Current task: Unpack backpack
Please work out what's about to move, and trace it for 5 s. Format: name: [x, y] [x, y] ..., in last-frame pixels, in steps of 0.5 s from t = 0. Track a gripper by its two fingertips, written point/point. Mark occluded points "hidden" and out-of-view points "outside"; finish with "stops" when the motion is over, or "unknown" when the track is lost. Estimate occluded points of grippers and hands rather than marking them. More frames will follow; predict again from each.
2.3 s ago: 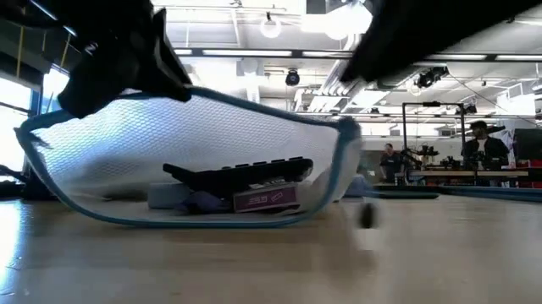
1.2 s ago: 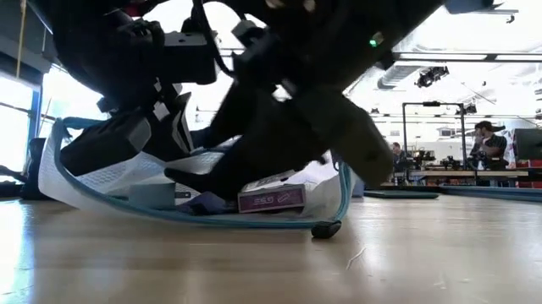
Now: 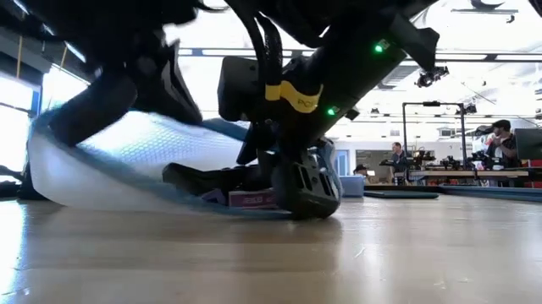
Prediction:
white mesh pouch with blue zipper: [185, 167] [191, 162] [196, 159] [195, 164] [195, 167] [196, 169] [197, 171] [199, 171] stops
black calculator: [229, 180] [217, 178] [213, 175] [207, 179] [202, 181] [196, 183] [191, 185] [189, 186] [193, 186] stops
small pink box: [260, 199] [257, 198] [249, 197] [247, 196] [246, 196] [245, 196] [244, 196] [244, 196] [245, 195] [247, 195] [251, 196]
white charger plug: hidden [159, 193] [161, 192] [147, 192] [142, 193] [135, 193] [126, 193] [124, 192] [130, 192] [136, 192] hidden
robot's left gripper: [198, 104]/[198, 104] [188, 52]/[188, 52] [160, 105]/[160, 105] [157, 106]/[157, 106] [158, 107]/[158, 107] [157, 107]/[157, 107] [163, 110]/[163, 110] [164, 110]/[164, 110] [163, 110]/[163, 110] [161, 104]/[161, 104] [162, 104]/[162, 104]
robot's right gripper: [245, 191]/[242, 168] [244, 185]/[242, 164] [236, 190]/[236, 177] [236, 163]/[236, 163] [238, 163]/[238, 160] [238, 183]/[233, 162] [222, 194]/[219, 175] [210, 206]/[211, 193] [219, 181]/[219, 181] [223, 174]/[223, 174] [225, 140]/[225, 140]

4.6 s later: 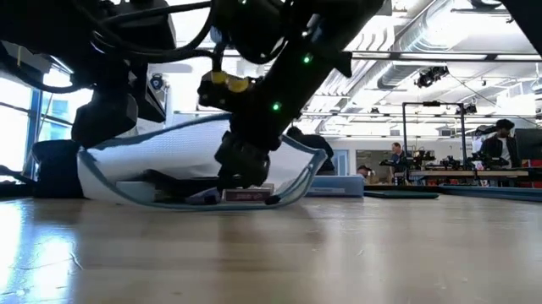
white mesh pouch with blue zipper: [202, 167] [202, 169] [202, 176] [202, 177] [202, 179] [199, 182] [198, 183] [202, 181] [204, 177] stops
black calculator: [196, 185] [194, 187] [194, 187] [196, 187] [192, 186] [187, 186] [185, 186] [186, 186] [178, 184] stops
white charger plug: [137, 192] hidden hidden hidden [129, 189] [129, 189] [129, 189] [125, 190] [113, 190] stops
robot's left gripper: [162, 104]/[162, 104] [162, 104]/[162, 104] [162, 104]/[162, 104] [164, 105]/[164, 106] [164, 105]/[164, 105] [164, 106]/[164, 106] [163, 106]/[163, 106] [163, 106]/[163, 106] [164, 106]/[164, 106] [163, 105]/[163, 105] [169, 113]/[169, 113]
robot's right gripper: [224, 177]/[224, 177] [227, 138]/[227, 138] [247, 193]/[234, 162] [237, 192]/[234, 174] [234, 188]/[233, 184] [235, 174]/[230, 152] [236, 185]/[229, 165] [238, 193]/[233, 175] [221, 190]/[222, 180] [225, 179]/[225, 179] [225, 186]/[225, 169]

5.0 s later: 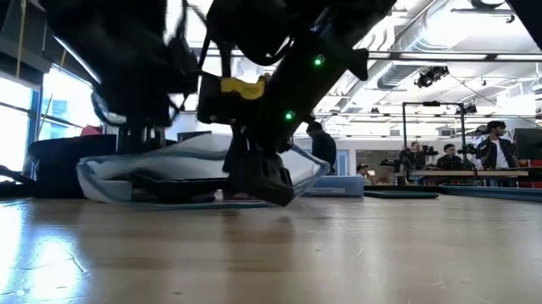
white mesh pouch with blue zipper: [204, 174] [201, 173] [196, 172] [189, 172] [195, 170] [195, 165] [195, 162] [193, 163] [191, 164] [201, 165] [205, 175]
black calculator: [180, 187] [181, 183] [178, 181] [171, 181] [166, 176] [180, 165] [220, 138] [219, 142] [218, 146] [248, 107] [420, 135]
small pink box: [245, 194] [241, 194] [237, 195] [234, 196] [233, 196] [236, 197] [257, 198] stops
white charger plug: [113, 190] hidden hidden hidden [113, 189] [122, 190] [127, 191] [127, 190] [127, 190] [143, 189] [147, 189]
robot's left gripper: [169, 113]/[169, 113] [160, 148]/[160, 148] [155, 182]/[155, 182] [156, 181]/[156, 181] [169, 158]/[169, 158] [175, 120]/[175, 120] [188, 102]/[188, 102] [205, 60]/[205, 60] [199, 40]/[197, 41] outside [160, 13]/[155, 13]
robot's right gripper: [225, 186]/[225, 169] [239, 186]/[240, 168] [233, 182]/[231, 165] [219, 187]/[215, 169] [215, 180]/[215, 175] [214, 156]/[215, 153] [266, 84]/[265, 83] [257, 79]/[257, 80] [242, 102]/[242, 102] [250, 57]/[250, 57] [368, 24]/[367, 24]

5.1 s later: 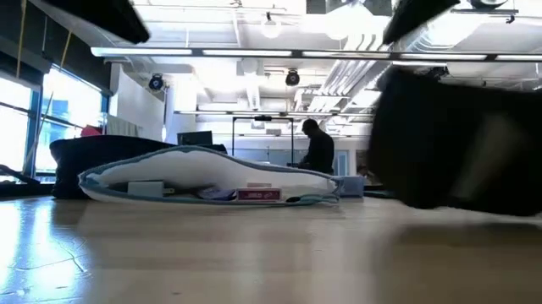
black calculator: [462, 144] [518, 190] [518, 190] [496, 185] [475, 181] [407, 190] [368, 199] [367, 201] [366, 203] [366, 203] [342, 180]
robot's left gripper: [147, 23]/[142, 23] [139, 48]/[133, 49] [136, 46]/[128, 46] [127, 50]/[117, 50] [128, 51]/[119, 50] [128, 51]/[118, 51] [131, 51]/[122, 50] [189, 99]/[175, 99] [214, 169]/[205, 173] [260, 158]/[256, 160] [245, 160]/[242, 162]
robot's right gripper: [386, 44]/[386, 44] [443, 49]/[443, 49] [468, 101]/[413, 111] [523, 189]/[441, 200] [468, 215]/[455, 215] [331, 186]/[331, 186] [318, 127]/[318, 127] [383, 129]/[366, 129] [370, 167]/[358, 187] [342, 160]/[332, 190] [318, 176]/[317, 179]

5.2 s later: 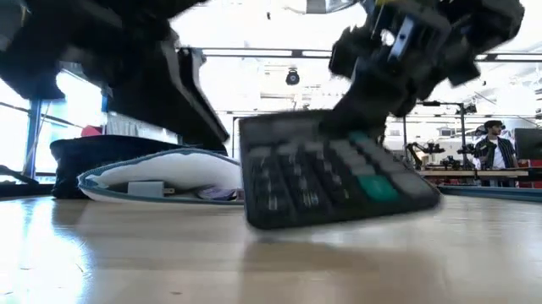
white mesh pouch with blue zipper: [206, 177] [206, 177] [206, 177] [206, 177] [206, 177] [206, 177] [205, 178] [203, 180] [200, 183] [196, 187] [192, 185]
black calculator: [332, 171] [371, 127] [353, 139] [336, 151] [322, 161] [321, 166] stops
small pink box: [258, 194] [258, 194] [258, 194] [258, 194] [258, 194] [258, 194] [256, 194] [253, 195] [251, 195] stops
robot's left gripper: [226, 123]/[222, 125] [211, 87]/[207, 89] [208, 91]/[204, 93] [207, 95]/[204, 98] [207, 96]/[203, 99] [205, 98]/[201, 100] [199, 100]/[192, 105] [217, 137]/[210, 151] [201, 148]/[201, 149] [205, 132]/[204, 132] [184, 161]/[175, 176]
robot's right gripper: [319, 130]/[319, 132] [387, 102]/[388, 103] [369, 128]/[370, 128] [361, 139]/[362, 140] [335, 151]/[337, 153] [332, 139]/[345, 147] [325, 73]/[335, 82] [364, 48]/[368, 69] [321, 51]/[324, 68] [327, 67]/[330, 81] [327, 68]/[330, 81]

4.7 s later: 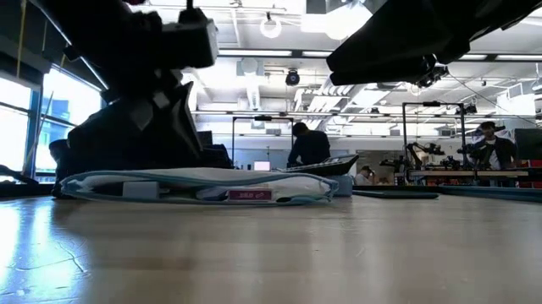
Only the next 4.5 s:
white mesh pouch with blue zipper: [196, 187] [190, 184] [186, 186] [186, 187] [186, 181] [189, 180] [191, 186] [191, 189] [190, 189] [188, 169]
small pink box: [250, 195] [245, 195] [238, 195] [238, 195] [239, 195] [242, 195] [243, 195] [244, 195] [244, 195] [227, 197]
robot's left gripper: [197, 142]/[195, 147] [169, 171]/[159, 189] [164, 149]/[160, 162] [236, 125]/[232, 141] [245, 156]/[242, 177] [237, 160]/[237, 161] [272, 120]/[272, 120] [171, 116]/[165, 129] [175, 94]/[170, 109] [188, 89]/[186, 104]
robot's right gripper: [327, 67]/[330, 81] [327, 68]/[330, 81] [330, 75]/[333, 87] [329, 78]/[333, 90] [326, 86]/[331, 96] [334, 92]/[335, 104] [347, 116]/[341, 126] [301, 153]/[301, 137] [293, 191]/[294, 177] [289, 139]/[289, 139]

